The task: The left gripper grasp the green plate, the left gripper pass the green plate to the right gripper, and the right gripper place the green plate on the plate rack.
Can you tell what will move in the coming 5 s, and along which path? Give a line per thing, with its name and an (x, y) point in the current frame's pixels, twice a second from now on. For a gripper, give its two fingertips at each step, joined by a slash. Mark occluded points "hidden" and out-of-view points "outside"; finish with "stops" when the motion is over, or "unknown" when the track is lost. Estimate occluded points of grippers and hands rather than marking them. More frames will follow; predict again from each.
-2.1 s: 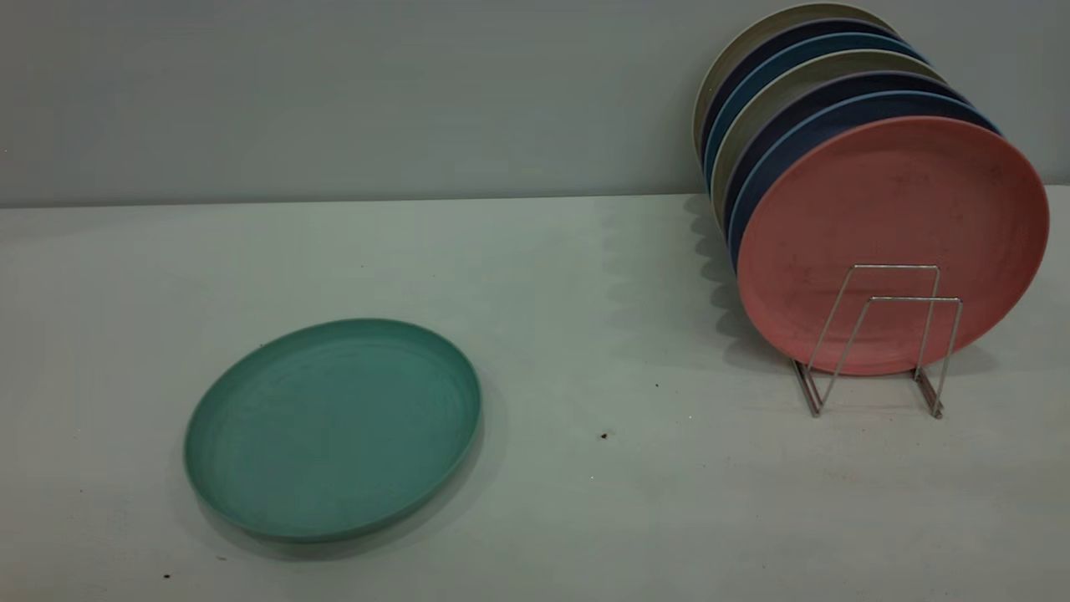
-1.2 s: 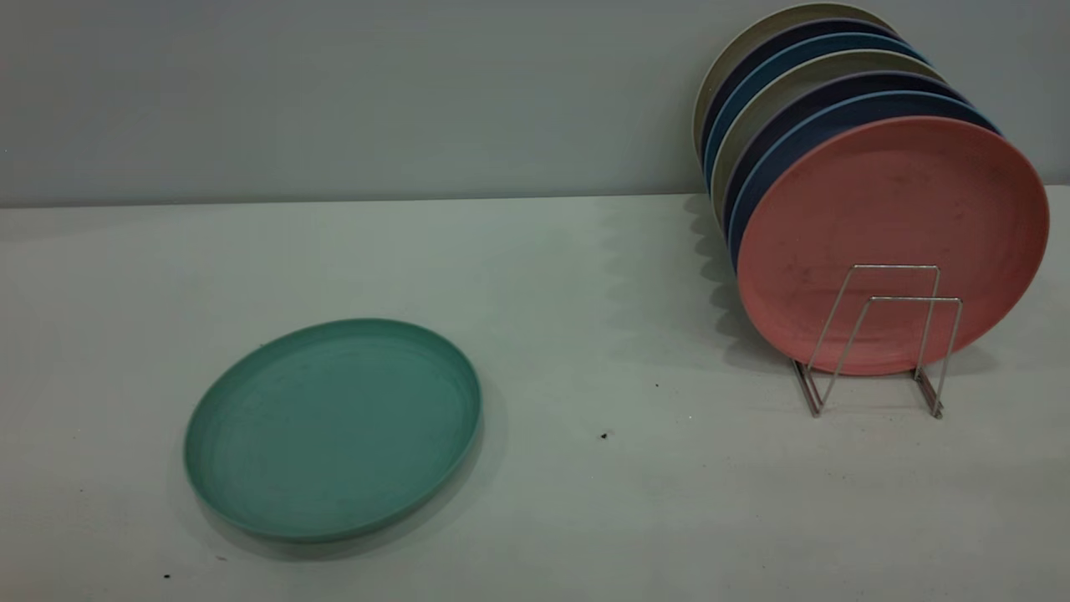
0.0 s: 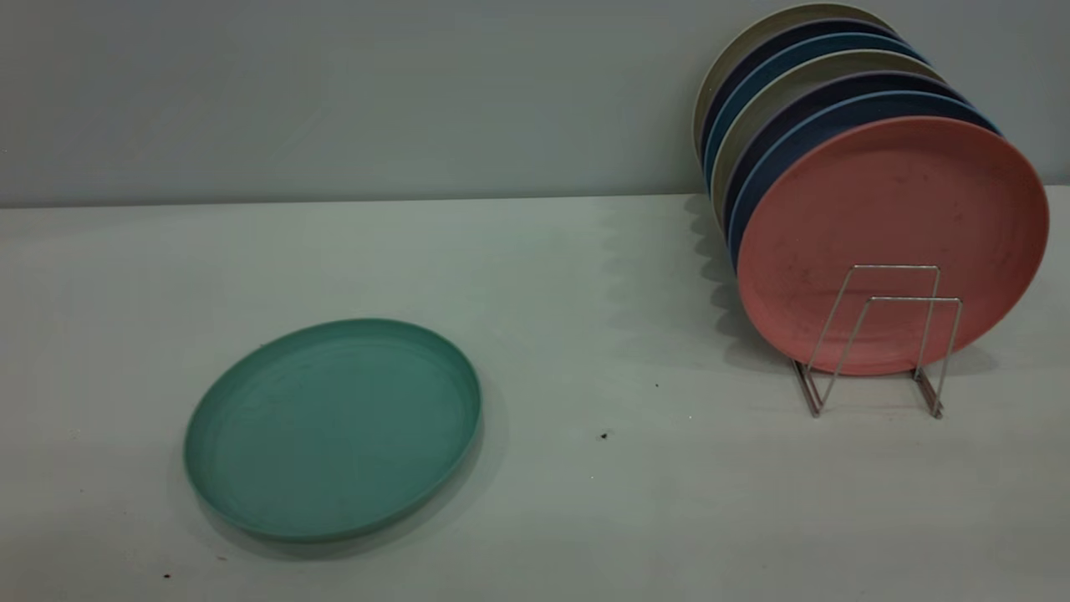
green plate: (333, 430) (333, 430) (333, 430) (333, 430) (333, 430) (343, 430) (379, 388) (434, 339) (482, 336) (509, 324) (541, 297)
robot's left gripper: outside outside (8, 235)/(97, 222) (122, 357)/(195, 347) (173, 437)/(241, 425) (221, 444)/(247, 438) (242, 376)/(244, 376) (314, 312)/(315, 311) (356, 324)/(357, 323) (389, 302)/(391, 301) (373, 304)/(410, 282)
robot's right gripper: outside outside (955, 117)/(1012, 125) (696, 323)/(753, 323) (663, 382)/(720, 388) (650, 360)/(707, 370) (649, 298)/(701, 318) (586, 280)/(629, 315) (593, 287)/(636, 320) (599, 293)/(619, 310) (610, 297)/(620, 304)

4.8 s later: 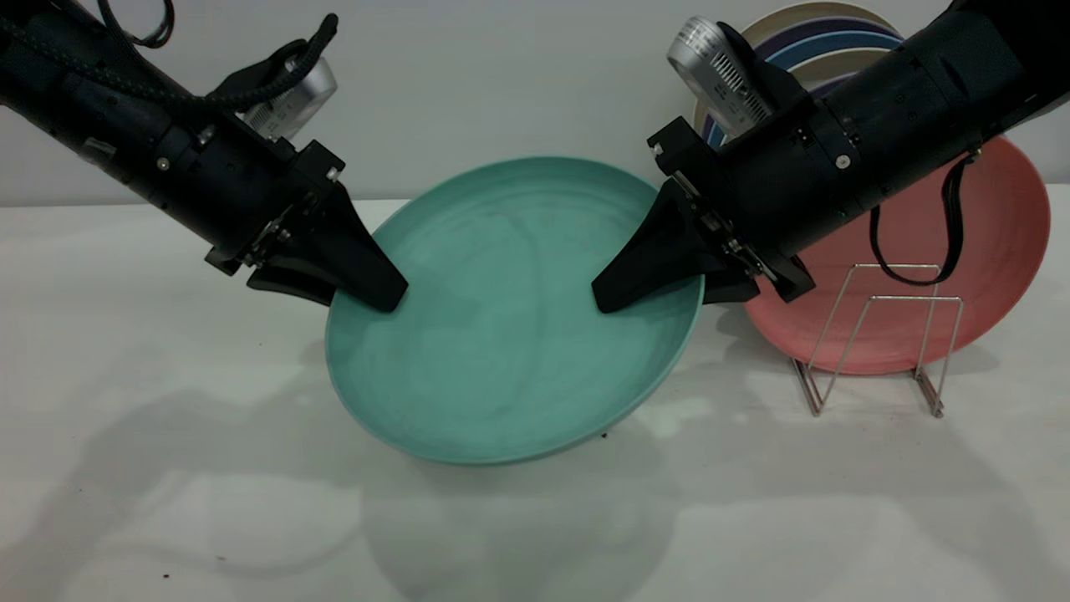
green plate: (515, 309) (584, 277) (715, 219) (846, 162) (910, 150) (900, 206) (907, 260) (911, 276) stops
robot's left gripper: (383, 308)/(399, 299) (337, 242)/(379, 224) (303, 167)/(339, 155) (302, 167)/(340, 155) (302, 167)/(340, 153) (302, 168)/(340, 153) (299, 159)/(338, 145) outside outside outside outside
robot's right gripper: (605, 300)/(615, 307) (669, 258)/(678, 264) (859, 58)/(860, 46) (1013, 30)/(1013, 15) (963, 100)/(964, 87) (959, 116)/(960, 95) (940, 113)/(948, 80) outside outside outside outside

